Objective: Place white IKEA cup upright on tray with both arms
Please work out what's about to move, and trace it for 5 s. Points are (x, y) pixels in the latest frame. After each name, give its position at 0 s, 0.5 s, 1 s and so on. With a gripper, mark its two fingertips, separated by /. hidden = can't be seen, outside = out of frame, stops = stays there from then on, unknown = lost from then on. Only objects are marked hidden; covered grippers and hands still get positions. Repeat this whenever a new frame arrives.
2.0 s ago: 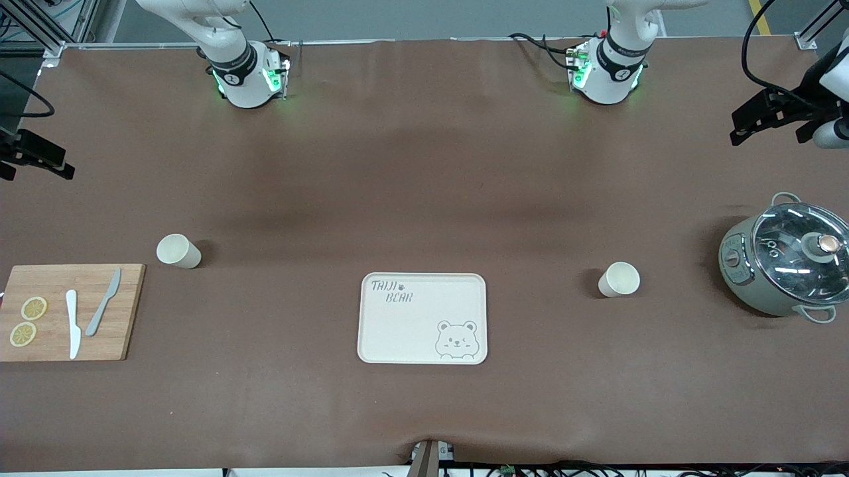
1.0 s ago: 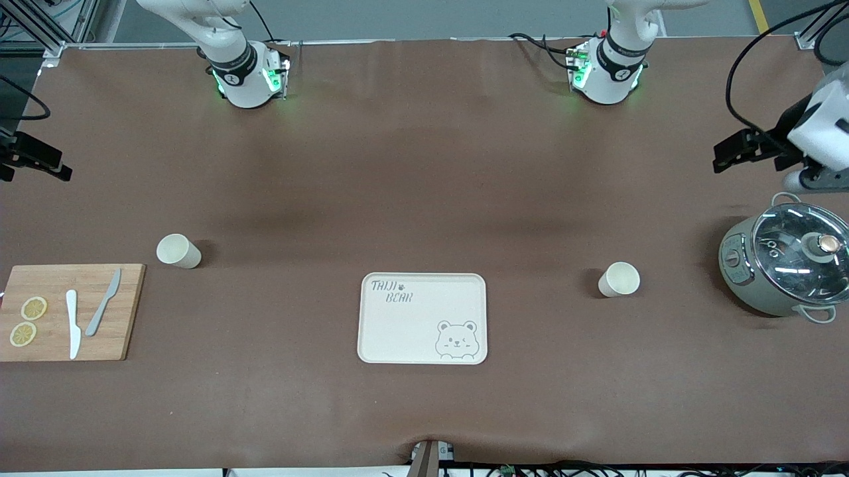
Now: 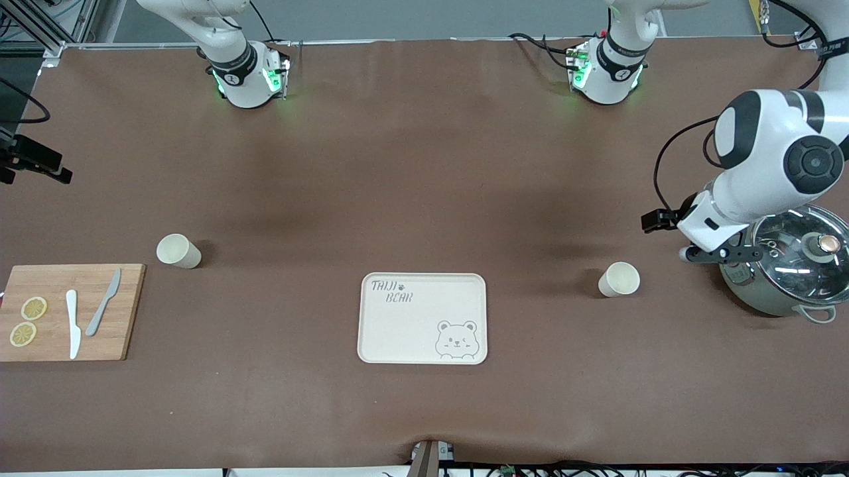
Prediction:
white cup: (179, 252) (179, 252) (179, 252) (179, 252) (179, 252) (179, 252) (179, 252) (180, 251) (182, 252) (185, 259) (223, 274)
white cup: (620, 280) (620, 280) (620, 280) (620, 280) (613, 281) (590, 287) (566, 293) (531, 296) (491, 295) (468, 295) (464, 297)
robot's left gripper: (646, 228)/(688, 227) (627, 259)/(665, 258) (626, 272)/(663, 270) (622, 272)/(652, 270) (624, 271)/(636, 270) (624, 274)/(626, 274) (601, 284)/(603, 284) (539, 296)/(540, 295) (494, 290)/(496, 289) (471, 290)/(472, 289) (469, 295)/(478, 288)
robot's right gripper: (15, 179)/(69, 179) (17, 181)/(70, 180) (50, 210)/(98, 210) (61, 216)/(107, 215) (97, 248)/(138, 247) (122, 256)/(157, 257) (141, 250)/(172, 251) (158, 247)/(169, 247) (164, 246)/(165, 246) (166, 255)/(167, 255) (209, 268)/(210, 269)

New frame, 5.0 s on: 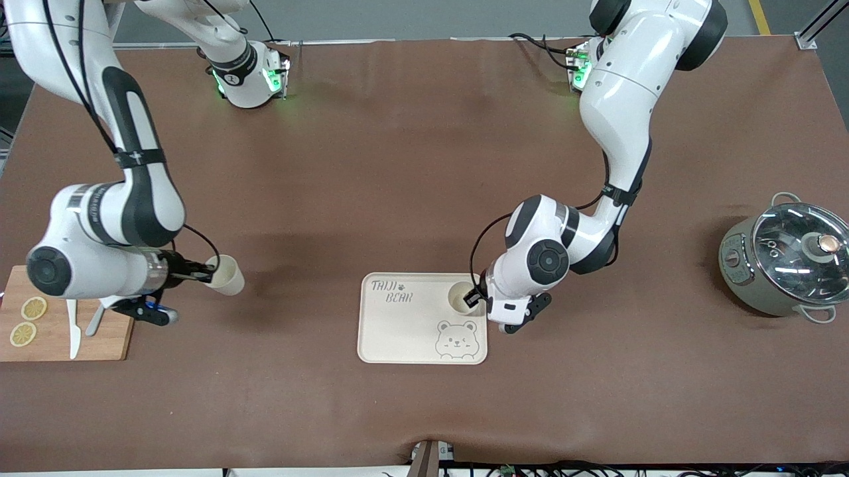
white cup: (223, 274) (282, 286) (338, 295) (371, 295) (380, 294) stops
robot's left gripper: (469, 295)/(478, 288) (481, 310)/(509, 286) (527, 316)/(557, 290) (575, 304)/(609, 278) (635, 291)/(673, 267) (705, 277)/(746, 253) (732, 262)/(776, 240) (732, 262)/(783, 246) (752, 251)/(805, 234) (757, 232)/(815, 221) (770, 208)/(831, 197)
robot's right gripper: (209, 268)/(210, 269) (274, 277)/(275, 278) (333, 285)/(334, 286) (368, 282)/(368, 283) (380, 281)/(380, 282) (372, 275)/(383, 292) (358, 275)/(377, 305) (317, 267)/(339, 300) (257, 248)/(284, 282) (201, 222)/(233, 253) (160, 191)/(196, 216)

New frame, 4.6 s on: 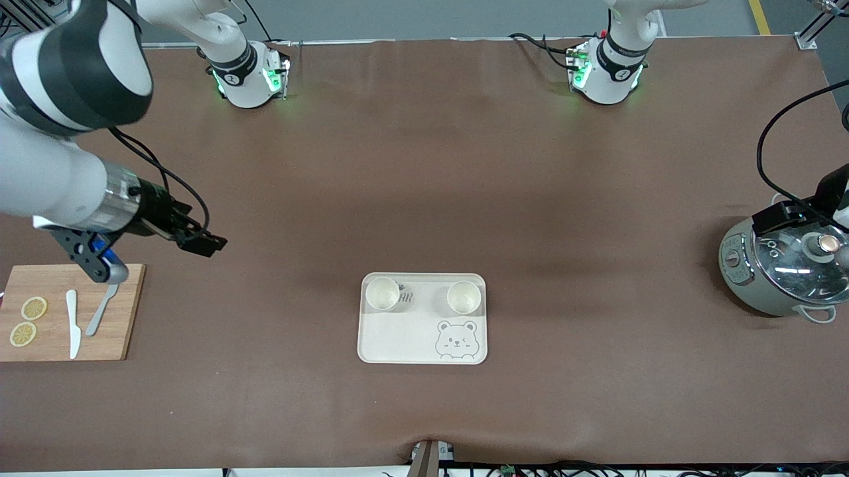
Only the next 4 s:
robot's left gripper: (758, 230)/(816, 220) (772, 198)/(834, 186) (749, 184)/(809, 175) (742, 164)/(801, 155) (731, 163)/(787, 156) (713, 161)/(767, 158) (712, 157)/(767, 156) stops
robot's right gripper: (189, 211)/(222, 242) (145, 190)/(183, 212) (83, 183)/(127, 199) (22, 188)/(75, 190) (24, 179)/(78, 174) (47, 167)/(99, 167) (35, 165)/(89, 165) (25, 163)/(83, 164) (25, 161)/(83, 162)

